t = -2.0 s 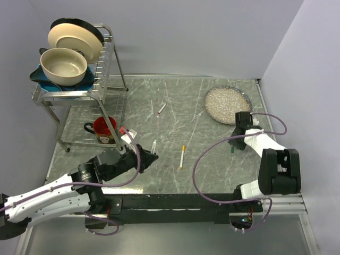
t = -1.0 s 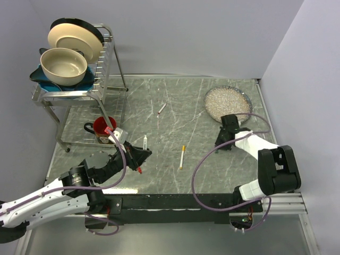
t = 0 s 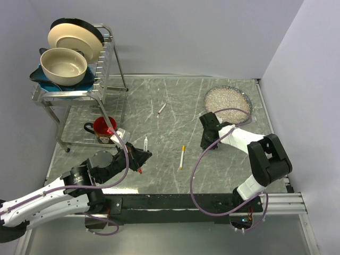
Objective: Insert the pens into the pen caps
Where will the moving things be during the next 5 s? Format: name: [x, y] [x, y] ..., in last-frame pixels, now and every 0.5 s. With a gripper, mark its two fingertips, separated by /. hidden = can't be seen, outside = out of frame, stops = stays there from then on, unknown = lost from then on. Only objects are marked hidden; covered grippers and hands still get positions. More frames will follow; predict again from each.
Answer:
white pen with green tip: [146, 145] [151, 147] [167, 159] [175, 161] [183, 162] stops
green pen cap: [203, 148] hidden [202, 151] [195, 148] [189, 145] [188, 146] [188, 146] [188, 148] [188, 149] [188, 147] [188, 145]
robot's left gripper: [150, 152]/[151, 153] [155, 154]/[156, 154] [169, 166]/[169, 166] [179, 172]/[179, 172] [187, 167]/[187, 168] stops
robot's right gripper: [203, 147]/[207, 148] [204, 147]/[206, 148] [202, 148]/[204, 148] [195, 142]/[197, 143] [189, 141]/[190, 142] [188, 141]/[189, 142] [189, 142]/[190, 142] [188, 147]/[189, 147] [189, 144]/[190, 144] stops

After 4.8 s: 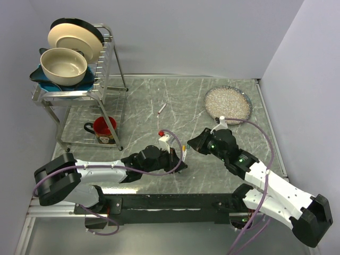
white pen with green tip: [183, 160] [183, 160] [183, 160] [183, 161] [183, 161] [183, 161] [183, 162] [181, 164] [177, 153] [171, 154] [169, 155]
green pen cap: [188, 146] [188, 145] [188, 145] [188, 146] [188, 146] [186, 147] [185, 150] [184, 153] [180, 142] [173, 144] [171, 145]
robot's left gripper: [186, 165]/[186, 166] [186, 166]/[186, 166] [186, 166]/[186, 166] [185, 166]/[186, 166] [185, 166]/[186, 166] [185, 166]/[186, 166] [185, 166]/[185, 166] [183, 168]/[183, 169] [181, 159]/[181, 160] [174, 161]/[175, 161] [173, 162]/[173, 162]
robot's right gripper: [189, 142]/[190, 142] [189, 141]/[190, 141] [188, 140]/[189, 140] [188, 141]/[190, 142] [188, 141]/[189, 142] [187, 142]/[188, 143] [186, 146]/[187, 146] [185, 150]/[187, 150] [182, 143]/[190, 145] [171, 137]/[177, 137] [166, 137]/[170, 137]

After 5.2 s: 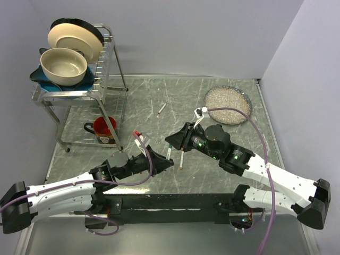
white pen with green tip: [169, 155] [168, 160] [168, 165] [166, 170] [163, 173] [159, 175] [156, 175] [156, 174] [162, 168] [180, 164] [193, 163]
green pen cap: [171, 146] [170, 150] [170, 156] [168, 160] [164, 163] [161, 165] [159, 165] [160, 164] [166, 158] [183, 154] [194, 152]
robot's left gripper: [173, 162]/[173, 162] [172, 165]/[172, 165] [172, 170]/[172, 171] [171, 173]/[172, 174] [166, 177]/[166, 177] [163, 176]/[163, 176] [159, 177]/[160, 178] [160, 178]/[160, 179] [158, 153]/[160, 158] [149, 142]/[159, 147] [142, 139]/[157, 140]
robot's right gripper: [166, 138]/[169, 138] [166, 145]/[167, 145] [165, 151]/[166, 150] [163, 155]/[164, 155] [158, 160]/[158, 159] [155, 159]/[156, 159] [156, 162]/[157, 161] [153, 161]/[154, 161] [164, 154]/[166, 154] [180, 147]/[182, 147] [192, 148]/[193, 149]

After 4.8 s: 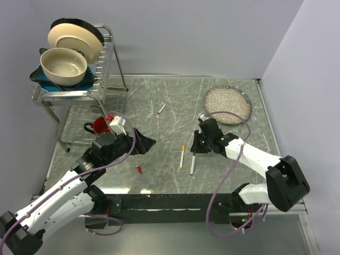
white pen with red tip: [162, 108] [162, 108] hidden hidden hidden [162, 108] [162, 131] [184, 137] [194, 139] [197, 140] [199, 143]
robot's left gripper: [141, 140]/[155, 141] [148, 125]/[164, 127] [157, 109]/[172, 112] [160, 105]/[172, 109] [159, 106]/[169, 108] [163, 107]/[165, 108] [162, 127]/[162, 127] [185, 135]/[185, 135] [195, 138]/[195, 138] [195, 138]/[197, 138] [164, 139]/[173, 136]
robot's right gripper: [192, 150]/[193, 150] [191, 146]/[194, 147] [192, 139]/[199, 141] [195, 141]/[203, 141] [198, 144]/[205, 144] [200, 145]/[206, 145] [197, 150]/[204, 150] [189, 149]/[194, 150] [189, 144]/[192, 144] [191, 143]/[191, 143] [194, 146]/[194, 146]

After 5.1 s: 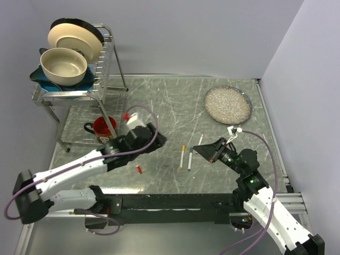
white pen with red tip: [199, 143] [199, 145] [200, 146] [199, 148] [179, 163] [166, 161] stops
red pen cap: [139, 169] [139, 169] [139, 169] [139, 169] [158, 144] [163, 149] [163, 148] [163, 148] [163, 150] [164, 152] [165, 152]
robot's left gripper: [157, 142]/[166, 138] [135, 164]/[143, 160] [136, 168]/[142, 165] [138, 167]/[138, 167] [157, 136]/[157, 136] [164, 146]/[164, 146] [162, 144]/[162, 144] [163, 144]/[163, 144] [163, 145]/[163, 145] [164, 148]/[164, 148] [164, 149]/[164, 150]
robot's right gripper: [194, 146]/[194, 146] [194, 148]/[194, 148] [195, 149]/[195, 149] [194, 151]/[194, 151] [173, 171]/[174, 171] [162, 171]/[163, 170] stops

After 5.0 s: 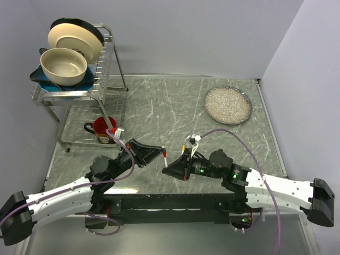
white pen with red tip: [166, 161] [169, 161] [171, 160] [172, 159] [174, 158] [175, 157] [173, 155] [171, 155] [170, 158] [175, 155] [173, 157]
red pen cap: [165, 152] [167, 153] [168, 152] [170, 151] [172, 151] [172, 150] [169, 148] [169, 148] [169, 149] [175, 146] [176, 149]
robot's left gripper: [164, 149]/[164, 149] [168, 152]/[168, 152] [169, 151]/[169, 151] [170, 150]/[170, 150] [174, 150]/[174, 150] [173, 149]/[173, 149] [170, 148]/[170, 148] [173, 144]/[173, 144] [170, 144]/[170, 144] [174, 143]/[176, 143] [163, 135]/[176, 135]
robot's right gripper: [163, 169]/[163, 168] [166, 169]/[166, 168] [170, 167]/[171, 166] [172, 165]/[173, 164] [172, 163]/[172, 163] [176, 160]/[177, 159] [175, 159]/[175, 158] [172, 156]/[179, 146] [191, 164]/[197, 152] [188, 166]/[194, 155] [189, 162]/[196, 153]

